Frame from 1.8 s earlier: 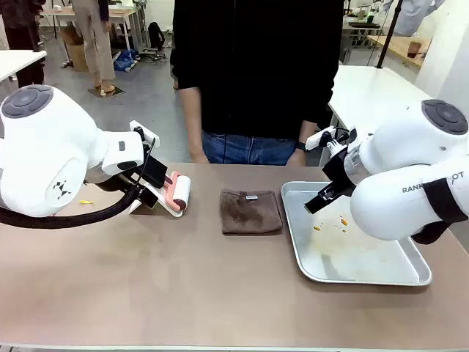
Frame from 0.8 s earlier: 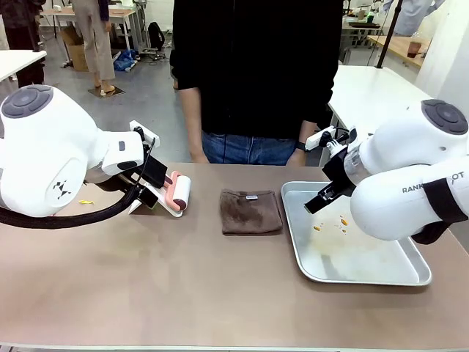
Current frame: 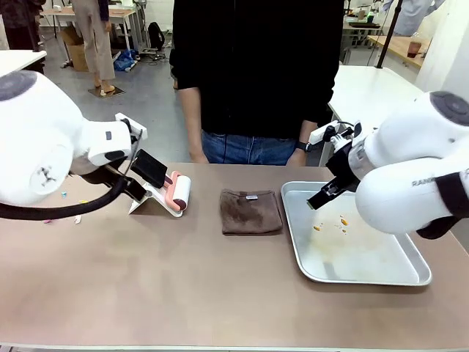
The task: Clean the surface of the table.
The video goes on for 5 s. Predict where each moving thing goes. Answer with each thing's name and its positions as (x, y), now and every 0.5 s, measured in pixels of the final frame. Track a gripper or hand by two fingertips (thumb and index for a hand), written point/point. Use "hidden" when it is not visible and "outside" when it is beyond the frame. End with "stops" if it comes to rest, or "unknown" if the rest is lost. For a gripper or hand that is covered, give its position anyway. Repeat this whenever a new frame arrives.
robot's left gripper: (141, 201)/(113, 185) (115, 180)/(86, 173) (19, 152)/(5, 176) (8, 148)/(5, 182) (25, 155)/(21, 190) (22, 154)/(19, 189) (22, 154)/(18, 189) (22, 154)/(18, 189) (53, 140)/(49, 177) (133, 122)/(117, 156) (136, 137)/(109, 161)
robot's right gripper: (334, 188)/(310, 204) (364, 179)/(338, 185) (426, 170)/(420, 145) outside (461, 212)/outside (466, 214)/outside (465, 214)/outside (465, 214)/outside (450, 193)/(460, 158) (353, 173)/(341, 147) (300, 185)/(274, 172)

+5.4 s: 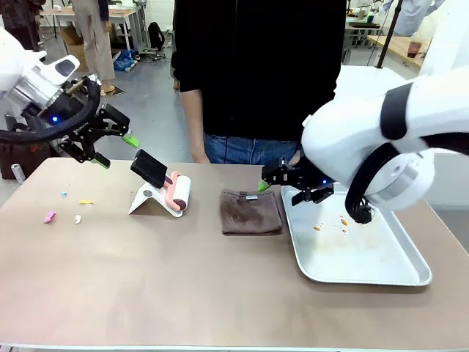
robot's left gripper: (138, 147)/(112, 165) (135, 150)/(109, 167) (143, 151)/(117, 167) (148, 151)/(124, 167) (151, 155)/(127, 169) (153, 158)/(130, 173) (158, 159)/(136, 175) (160, 160)/(139, 177) (163, 160)/(141, 177) (158, 159)/(137, 176) (155, 165)/(140, 176)
robot's right gripper: (291, 202)/(261, 187) (291, 208)/(261, 191) (296, 207)/(265, 194) (295, 186)/(262, 182) (276, 200)/(244, 200) (278, 203)/(246, 203) (278, 205)/(247, 204) (277, 209)/(246, 208) (277, 212)/(246, 212) (277, 212)/(246, 211) (272, 213)/(249, 212)

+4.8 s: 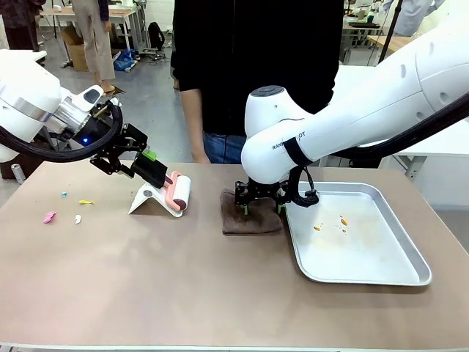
pink lint roller with black handle: (164, 181) (164, 181) (164, 181) (165, 167) (158, 149) (137, 146) (86, 154) (53, 156) (44, 156) (35, 156) (35, 156)
brown cloth: (251, 212) (252, 212) (253, 212) (250, 211) (250, 203) (254, 200) (302, 189) (346, 182) (368, 184) (391, 187) (391, 187)
robot's left gripper: (151, 168)/(146, 173) (149, 172)/(149, 173) (152, 170)/(147, 174) (151, 165)/(146, 169) (143, 137)/(140, 142) (119, 137)/(117, 143) (66, 136)/(65, 145) outside stops
robot's right gripper: (265, 215)/(257, 215) (260, 213)/(258, 213) (261, 213)/(257, 213) (260, 213)/(256, 213) (254, 200)/(250, 198) (251, 185)/(248, 181) (305, 192)/(304, 188) (387, 174)/(388, 169) (403, 179)/(403, 174) stops

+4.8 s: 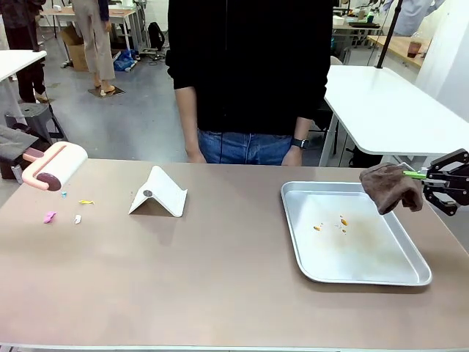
brown cloth: (391, 187) (391, 187) (391, 187) (391, 187) (387, 190) (385, 197) (390, 203) (382, 210) (360, 217) (342, 223) (325, 227)
hand on the left: (207, 166)/(201, 177) (207, 166)/(202, 177) (208, 166)/(202, 177) (208, 166)/(202, 177) (208, 166)/(202, 177) (208, 167)/(202, 177) (207, 167)/(201, 177) (206, 167)/(200, 177) (204, 168)/(198, 178) (193, 168)/(187, 178) (184, 172)/(178, 182)
hand on the right: (281, 166)/(287, 177) (281, 166)/(287, 177) (290, 153)/(306, 170) (295, 145)/(318, 166) (296, 146)/(318, 167) (296, 147)/(318, 167) (296, 148)/(318, 168) (295, 149)/(317, 169) (292, 150)/(314, 171) (282, 153)/(287, 159) (278, 165)/(280, 170)
robot's right gripper: (402, 181)/(403, 176) (402, 181)/(403, 176) (402, 181)/(403, 176) (402, 181)/(403, 176) (402, 181)/(402, 176) (383, 188)/(381, 184) (394, 183)/(390, 181) (389, 202)/(384, 201) (362, 208)/(358, 207) (340, 217)/(336, 217) (315, 222)/(311, 221)

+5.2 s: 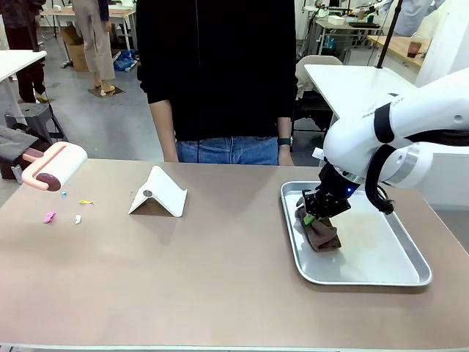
brown cloth: (319, 227) (317, 228) (320, 227) (334, 226) (351, 220) (365, 211) (384, 194) (408, 187) (415, 187) (413, 191) (413, 191)
hand on the left: (181, 175)/(175, 185) (181, 175)/(175, 184) (198, 170)/(192, 180) (218, 168)/(213, 179) (224, 168)/(218, 178) (217, 167)/(212, 177) stops
hand on the right: (279, 172)/(284, 181) (281, 172)/(286, 181) (286, 169)/(291, 179) (301, 168)/(305, 179) (303, 169)/(308, 179) (294, 169)/(299, 180) (287, 168)/(292, 179) stops
robot's right gripper: (310, 223)/(306, 223) (308, 224)/(304, 224) (310, 225)/(307, 225) (326, 224)/(322, 223) (357, 224)/(353, 223) (367, 210)/(364, 207) (387, 186)/(386, 182) (425, 181)/(427, 176) stops

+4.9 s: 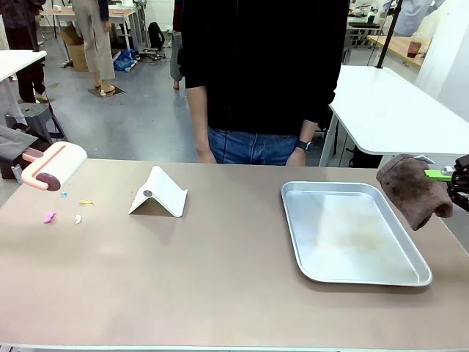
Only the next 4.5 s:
pink lint roller with black handle: (35, 156) (35, 156) (34, 159) (25, 170) (14, 185) (12, 197) (18, 199) (28, 195) (47, 190) (61, 188)
pink paper scrap: (50, 217) (50, 217) (50, 217) (50, 217) (50, 217) (50, 217) (50, 217) (51, 217) (75, 199) (87, 200)
hand on the left: (217, 166)/(211, 177) (215, 164)/(209, 175) (214, 164)/(207, 175) (210, 164)/(203, 175) (208, 165)/(201, 176) (208, 166)/(202, 176) stops
robot's left gripper: outside outside outside outside outside outside outside (0, 185)/outside (25, 182)/(20, 187) (44, 180)/(39, 185)

